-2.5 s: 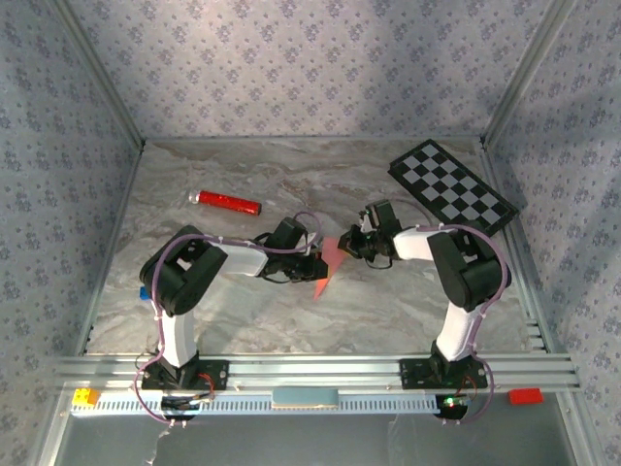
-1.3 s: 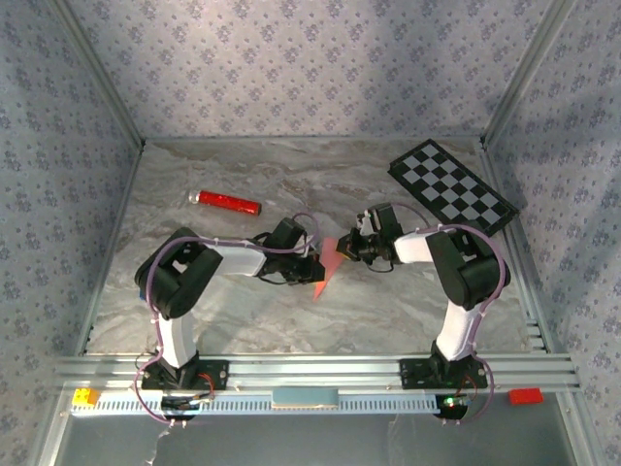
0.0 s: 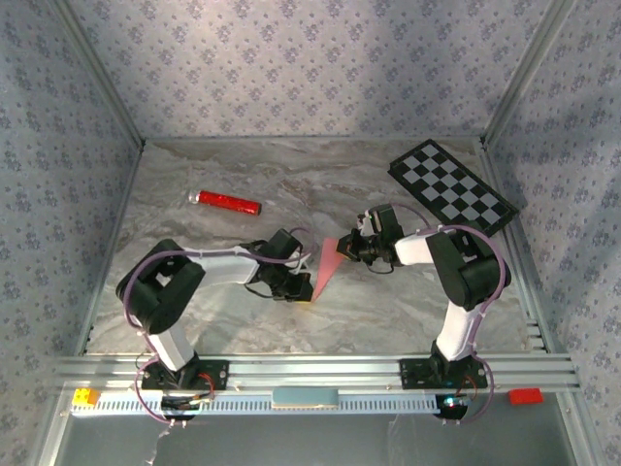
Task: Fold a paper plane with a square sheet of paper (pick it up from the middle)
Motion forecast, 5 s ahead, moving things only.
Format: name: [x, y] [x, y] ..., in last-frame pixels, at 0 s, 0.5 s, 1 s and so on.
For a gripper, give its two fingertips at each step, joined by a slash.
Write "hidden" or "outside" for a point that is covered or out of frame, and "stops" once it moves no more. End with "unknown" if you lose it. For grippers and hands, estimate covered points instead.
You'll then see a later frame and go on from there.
robot's left gripper: [311, 300]/[311, 300] [328, 275]/[330, 274] [319, 294]/[320, 294] [314, 291]/[314, 291] [334, 269]/[334, 269] [331, 275]/[331, 275] [332, 275]/[332, 275] [332, 274]/[332, 274] [327, 272]/[331, 272] [310, 263]/[314, 262] [312, 270]/[315, 270]
robot's right gripper: [337, 250]/[337, 250] [337, 250]/[337, 250] [337, 250]/[337, 250] [337, 250]/[337, 250] [337, 250]/[337, 250] [337, 250]/[338, 250] [340, 245]/[341, 245] [357, 231]/[357, 232] [356, 239]/[360, 241] [351, 259]/[357, 262] [349, 263]/[354, 266]

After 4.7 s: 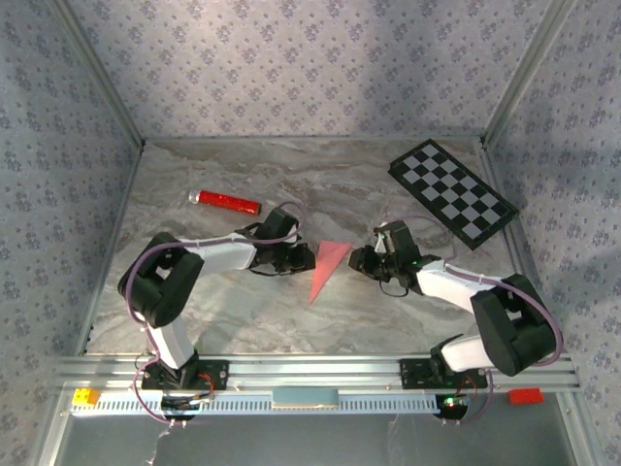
pink folded paper: [327, 264] [327, 264] [327, 264] [328, 263] [329, 263] [329, 264] [330, 263] [322, 256] [312, 253] [302, 251] [298, 259]
robot's left gripper: [311, 267]/[314, 267] [312, 271]/[315, 270] [311, 276]/[314, 275] [312, 277]/[316, 276] [316, 276]/[320, 275] [317, 279]/[322, 277] [324, 280]/[325, 279] [322, 272]/[322, 272] [301, 270]/[301, 270] [296, 264]/[296, 264] [293, 271]/[293, 271]
robot's right gripper: [349, 262]/[355, 264] [347, 263]/[353, 266] [344, 264]/[349, 267] [340, 267]/[346, 270] [335, 269]/[341, 272] [334, 270]/[339, 272] [333, 269]/[339, 272] [335, 262]/[340, 264] [353, 241]/[359, 243] [357, 248]/[365, 251] [356, 250]/[364, 254]

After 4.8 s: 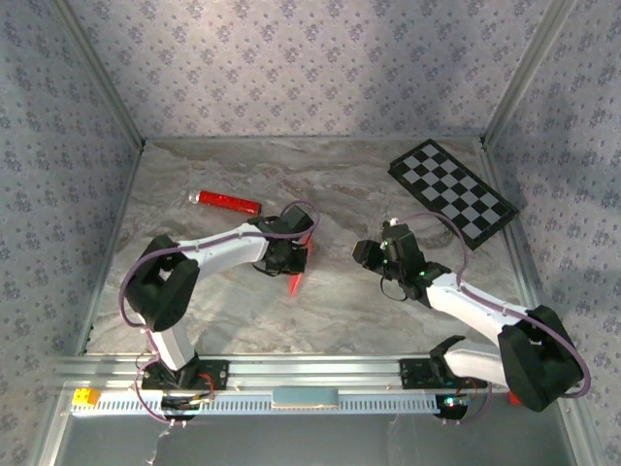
robot's left gripper: [294, 269]/[294, 269] [292, 272]/[293, 272] [292, 272]/[294, 272] [293, 273]/[296, 273] [294, 274]/[300, 275] [294, 272]/[302, 273] [295, 269]/[302, 270] [292, 269]/[301, 269] [292, 261]/[305, 260] [289, 261]/[304, 259] [285, 254]/[302, 252]

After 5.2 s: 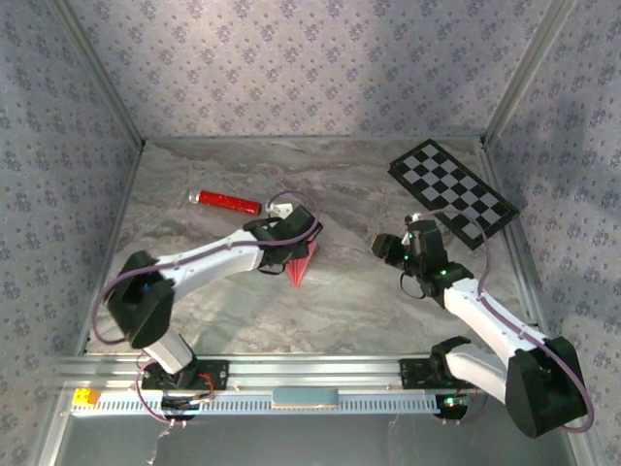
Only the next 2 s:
robot's left gripper: [275, 245]/[297, 243] [179, 238]/[216, 226] [137, 259]/[171, 240] [157, 240]/[191, 229] [173, 228]/[206, 224]
robot's right gripper: [376, 242]/[387, 247] [400, 216]/[436, 216] [417, 227]/[449, 229] stops

